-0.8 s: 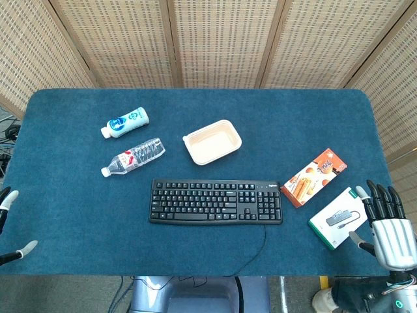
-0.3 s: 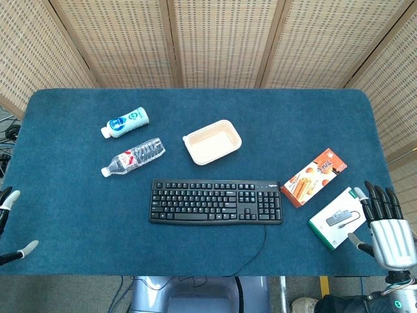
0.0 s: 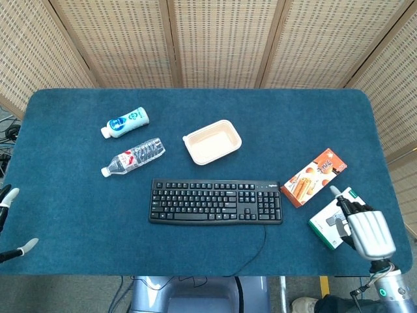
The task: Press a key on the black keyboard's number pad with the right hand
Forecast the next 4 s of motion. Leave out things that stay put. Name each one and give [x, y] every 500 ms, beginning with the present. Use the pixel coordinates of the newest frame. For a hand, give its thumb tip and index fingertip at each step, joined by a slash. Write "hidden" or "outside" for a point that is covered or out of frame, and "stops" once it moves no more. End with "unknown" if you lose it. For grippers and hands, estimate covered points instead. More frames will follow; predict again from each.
right robot hand: [338, 220]/[332, 187] [284, 223]/[263, 201] [265, 218]/[249, 202] [263, 215]/[249, 201] [265, 214]/[253, 200] [262, 215]/[250, 200] [261, 215]/[250, 200] [259, 209]/[244, 188] [293, 213]/[284, 177]

